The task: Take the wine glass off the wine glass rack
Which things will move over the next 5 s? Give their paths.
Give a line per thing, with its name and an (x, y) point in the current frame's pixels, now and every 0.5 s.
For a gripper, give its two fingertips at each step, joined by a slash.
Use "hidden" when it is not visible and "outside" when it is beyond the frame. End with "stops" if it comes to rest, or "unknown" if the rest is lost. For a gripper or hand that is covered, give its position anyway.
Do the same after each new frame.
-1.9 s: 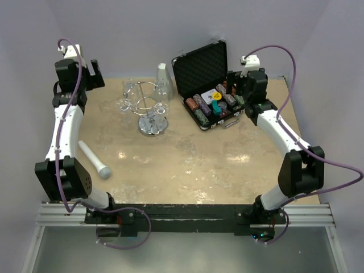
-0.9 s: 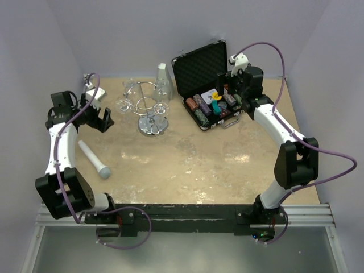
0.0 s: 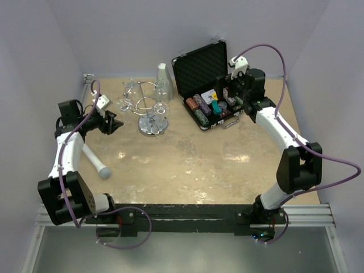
clear wine glass: (126, 115) (126, 115) (126, 115) (126, 115) (125, 116) (122, 117) (122, 118) (122, 117) (120, 114) (117, 112) (100, 109)
robot's left gripper: (117, 116)/(124, 123) (125, 111)/(132, 118) (126, 112)/(129, 116) (127, 111)/(129, 114) (127, 113)/(128, 114) (121, 113)/(122, 114) (120, 114)/(121, 115) (120, 115)/(121, 116) (121, 110)/(122, 111) (116, 109)/(117, 110) (98, 103)/(100, 103)

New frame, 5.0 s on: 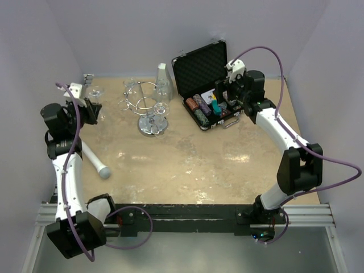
clear wine glass: (99, 108) (109, 122) (124, 147) (128, 155) (136, 168) (137, 172) (137, 172) (136, 173) (136, 173) (141, 171) (166, 159)
robot's left gripper: (98, 104)/(100, 104) (107, 111)/(108, 111) (124, 135)/(125, 135) (127, 142)/(127, 141) (134, 156)/(134, 155) (137, 161)/(137, 160) (137, 162)/(138, 161) (137, 162)/(137, 161) (138, 162)/(138, 161) (137, 163)/(137, 152) (135, 162)/(136, 150)
robot's right gripper: (213, 92)/(230, 83) (199, 92)/(215, 72) (182, 116)/(191, 91) (168, 140)/(165, 119) (161, 169)/(151, 156) (151, 186)/(138, 177) (144, 184)/(132, 175) (142, 185)/(130, 177) (141, 185)/(130, 178) (143, 182)/(132, 173) (157, 178)/(152, 160)

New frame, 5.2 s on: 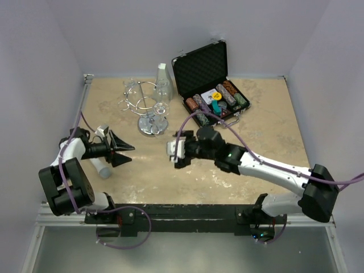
clear wine glass: (179, 154) (222, 125) (256, 108) (264, 102) (265, 100) stops
robot's left gripper: (131, 158)/(134, 147) (117, 144)/(124, 137) (114, 139)/(120, 132) (113, 139)/(120, 133) (113, 141)/(120, 134) (114, 142)/(121, 135) (115, 144)/(122, 138) (110, 135)/(120, 134) (109, 136)/(119, 136) (100, 127)/(112, 127) (94, 126)/(107, 125)
robot's right gripper: (172, 155)/(173, 136) (217, 121)/(227, 106) (252, 102)/(268, 96) (261, 98)/(277, 95) (261, 93)/(277, 90) (262, 94)/(278, 91) (265, 91)/(285, 88) (273, 76)/(298, 72) (197, 107)/(205, 97) (170, 126)/(173, 116) (163, 126)/(166, 117)

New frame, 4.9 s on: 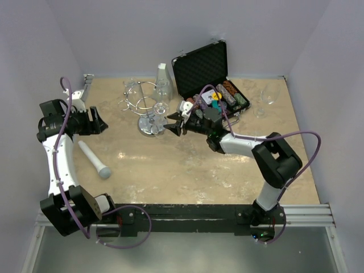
clear wine glass: (160, 121) (160, 121) (160, 121) (163, 123) (170, 126) (177, 126) (189, 108) (198, 99) (198, 102) (197, 105) (195, 106)
robot's left gripper: (94, 126)/(107, 125) (91, 126)/(105, 125) (90, 126)/(104, 125) (89, 120)/(103, 121) (90, 118)/(105, 121) (103, 98)/(117, 110) (142, 96)/(148, 118) (174, 103)/(174, 125) (171, 67)/(181, 87) (187, 75)/(190, 90) (191, 80)/(193, 91)
robot's right gripper: (163, 125)/(166, 117) (158, 123)/(161, 117) (157, 116)/(158, 114) (159, 116)/(159, 115) (161, 120)/(162, 119) (169, 116)/(170, 115) (184, 99)/(184, 99) (196, 83)/(196, 83) (196, 88)/(197, 88) (191, 94)/(191, 93) (187, 95)/(188, 95)

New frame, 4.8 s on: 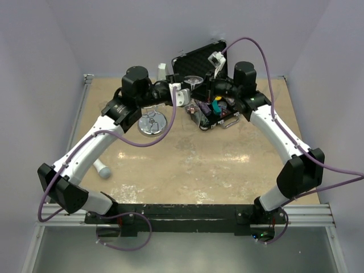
clear wine glass: (195, 105) (195, 106) (196, 108) (196, 110) (189, 111) (183, 118) (177, 125) (175, 127) (176, 127) (176, 127) (182, 125)
robot's left gripper: (190, 79)/(192, 92) (191, 82)/(193, 91) (194, 84)/(194, 87) (192, 87)/(192, 87) (182, 85)/(182, 85) (173, 86)/(173, 86) (172, 101)/(172, 101) (172, 101)/(172, 101) (173, 101)/(173, 101) (173, 100)/(173, 101) (169, 88)/(173, 93)
robot's right gripper: (188, 94)/(189, 93) (187, 96)/(187, 95) (186, 98)/(187, 97) (182, 101)/(190, 93) (205, 82)/(215, 66) (224, 96)/(237, 74) (200, 127)/(201, 102) (186, 136)/(180, 115) (178, 139)/(170, 121) (176, 138)/(170, 123) (178, 137)/(175, 117)

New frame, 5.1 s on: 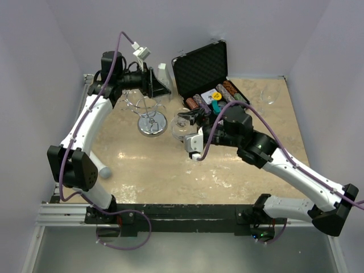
clear wine glass: (183, 124) (224, 111) (247, 109) (261, 111) (268, 112) (269, 112) stops
robot's left gripper: (166, 87)/(171, 91) (161, 78)/(168, 83) (161, 79)/(167, 83) (161, 78)/(167, 84) (159, 78)/(166, 83) (158, 79)/(165, 85) (158, 79)/(165, 85) (158, 80)/(165, 85) (159, 80)/(165, 85) (155, 77)/(161, 83) (94, 61)/(107, 68)
robot's right gripper: (179, 136)/(178, 114) (217, 109)/(229, 93) (243, 105)/(259, 96) (257, 106)/(273, 100) (266, 107)/(282, 103) (265, 106)/(281, 103) (266, 105)/(282, 103) (266, 106)/(286, 104) (268, 105)/(289, 104) (272, 97)/(294, 96) (241, 85)/(261, 75)

